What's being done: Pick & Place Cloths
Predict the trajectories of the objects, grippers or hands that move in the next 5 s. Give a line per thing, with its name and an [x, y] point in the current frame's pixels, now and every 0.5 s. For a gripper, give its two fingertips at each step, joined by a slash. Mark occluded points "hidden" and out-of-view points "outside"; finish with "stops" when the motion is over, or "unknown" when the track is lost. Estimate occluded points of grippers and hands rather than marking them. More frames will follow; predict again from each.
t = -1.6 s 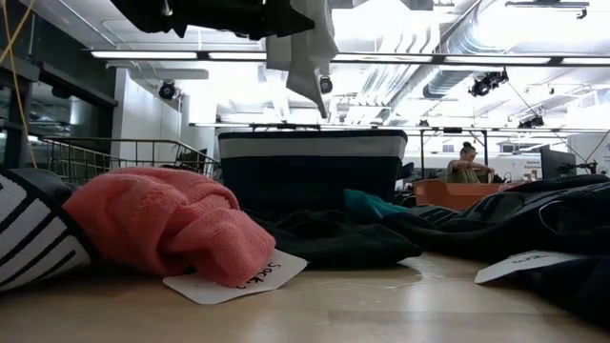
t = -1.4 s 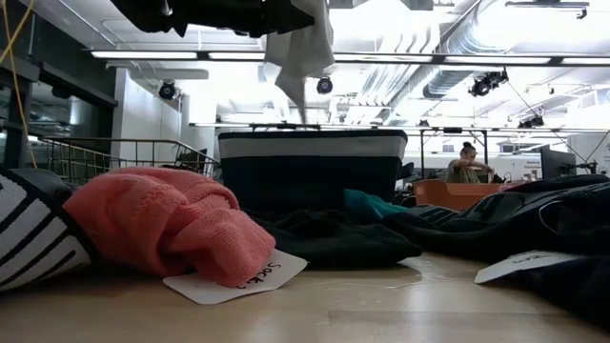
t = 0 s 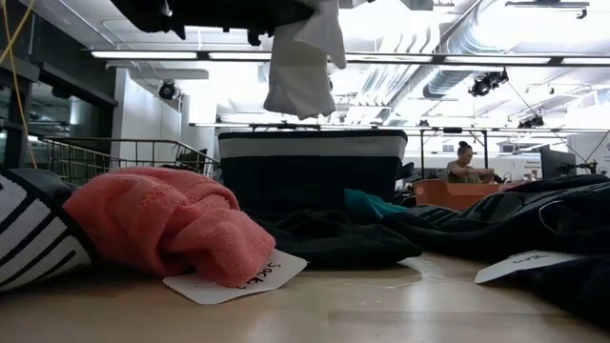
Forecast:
white cloth: [304, 57] [304, 59] [282, 49] [228, 55] [172, 81] [147, 118] [139, 150] [130, 164] [128, 166] [127, 168] [124, 170]
robot's left gripper: [311, 15]/[313, 13] [312, 18]/[312, 18] [296, 8]/[296, 8] [247, 18]/[247, 18] [195, 53]/[196, 53] [170, 91]/[170, 91] [166, 138]/[166, 138] [145, 165]/[145, 165] [153, 166]/[155, 168] [147, 146]/[154, 155] [156, 134]/[165, 137]
robot's right gripper: outside outside outside outside outside outside outside/[345, 1] outside/[345, 1] outside/[347, 4] outside/[354, 15] [381, 45]/[384, 58]

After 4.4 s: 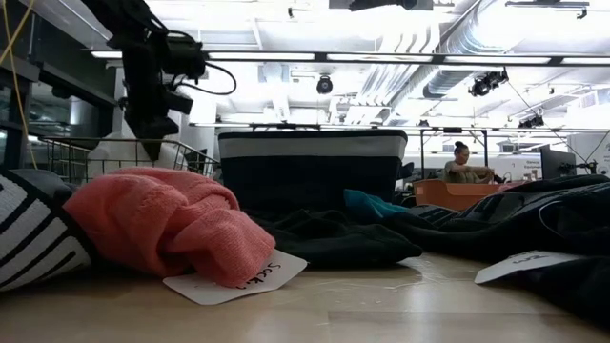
black underwear with patterned waistband: [529, 238] [529, 238] [529, 238] [529, 238] [531, 241] [538, 240] [533, 216] [491, 162] [432, 104] [372, 46] [359, 30]
robot's left gripper: [148, 152]/[154, 160] [152, 135]/[161, 139] [164, 133]/[173, 135] [167, 132]/[176, 134] [167, 132]/[176, 134] [167, 132]/[176, 134] [172, 132]/[181, 132] [195, 125]/[203, 119] [218, 106]/[222, 94] [251, 61]/[248, 47] [275, 25]/[272, 11]
robot's right gripper: outside/[350, 10] [368, 30]/[374, 45] [460, 74]/[449, 97] [558, 74]/[503, 113] outside/[524, 198] outside/[549, 263] [598, 226]/[592, 226] [474, 71]/[472, 72] [390, 7]/[390, 8] outside outside

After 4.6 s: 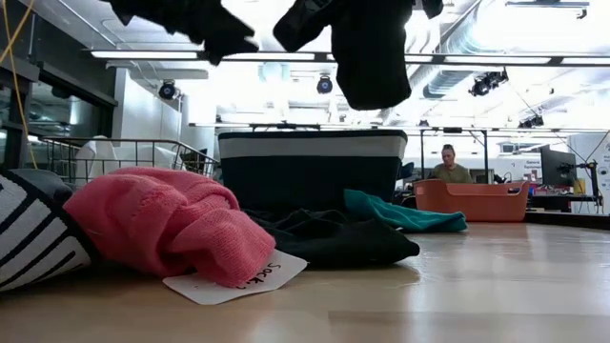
black underwear with patterned waistband: [360, 34] [359, 29] [357, 23] [341, 30] [324, 36] [311, 43] [311, 47] [282, 42] [217, 58] [169, 88] [160, 126]
robot's left gripper: [257, 49]/[253, 35] [279, 27]/[277, 13] [309, 27]/[311, 2] [312, 29]/[319, 7] [315, 26]/[320, 4] [317, 25]/[317, 23] [317, 28]/[317, 27] [293, 22]/[294, 21] [231, 48]/[231, 48] [178, 86]/[179, 87] [165, 113]/[165, 114]
robot's right gripper: outside outside outside outside outside [299, 1]/[299, 2] [305, 3]/[313, 10] outside outside outside outside/[346, 10]

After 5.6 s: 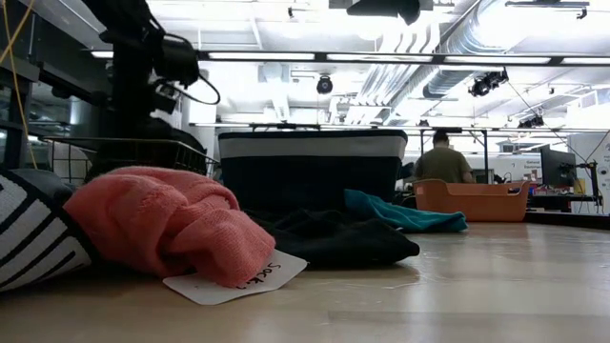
black underwear with patterned waistband: [149, 159] [151, 165] [151, 165] [151, 165] [150, 167] [148, 172] stops
robot's left gripper: [127, 154]/[127, 155] [134, 173]/[136, 174] [124, 152]/[136, 157] [139, 138]/[146, 139] [172, 140]/[172, 140] [160, 166]/[160, 166] [144, 183]/[144, 183] [153, 159]/[157, 160] [162, 132]/[170, 128] [172, 108]/[176, 102] [188, 90]/[190, 83]
robot's right gripper: outside/[347, 13] outside/[347, 15] outside/[347, 15] outside/[347, 15] outside/[348, 16] [342, 6]/[350, 22] [342, 6]/[350, 22] [342, 6]/[350, 22] [347, 18]/[355, 34] [394, 85]/[399, 96] [444, 160]/[442, 163]

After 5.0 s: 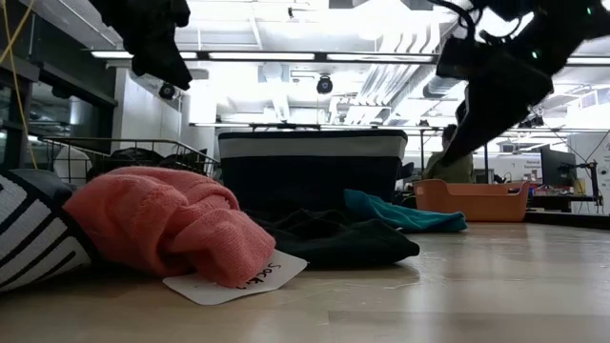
teal sock: [402, 213] [402, 213] [402, 213] [404, 213] [413, 207] [433, 190] [455, 168] [469, 162] [468, 180] [467, 197] [470, 203]
robot's right gripper: [444, 160]/[442, 163] [457, 197]/[447, 191] [448, 216]/[439, 207] [446, 231]/[441, 224] [443, 217]/[443, 217] [470, 158]/[470, 158] [488, 136]/[488, 136] [481, 134]/[481, 134] [477, 162]/[477, 162] [468, 187]/[469, 186] [458, 181]/[471, 178]

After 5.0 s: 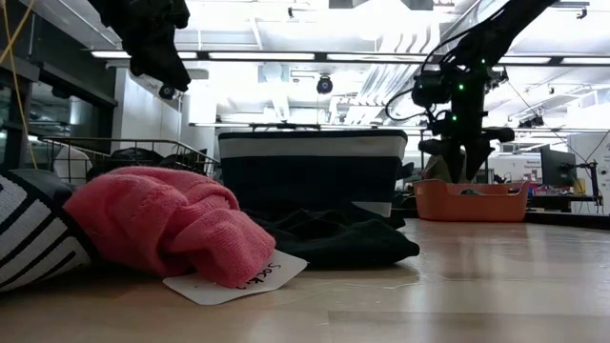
white sock with gray stripes: hidden hidden hidden hidden hidden hidden [170, 192] [191, 148] [236, 116] [282, 84] [309, 65]
robot's left gripper: [186, 92]/[189, 85] [171, 112]/[172, 105] [130, 167]/[131, 161] [130, 164]/[120, 158] [129, 200]/[116, 205] [115, 221]/[112, 222] [144, 189]/[144, 189] [187, 128]/[187, 128] [242, 58]/[242, 58] outside outside
robot's right gripper: [458, 181]/[471, 178] [443, 155]/[457, 155] [427, 127]/[439, 129] [424, 121]/[435, 122] [424, 120]/[434, 122] [426, 121]/[436, 122] [426, 121]/[437, 123] [420, 114]/[429, 117] [377, 58]/[381, 69] [345, 25]/[345, 33] [341, 23]/[335, 9]

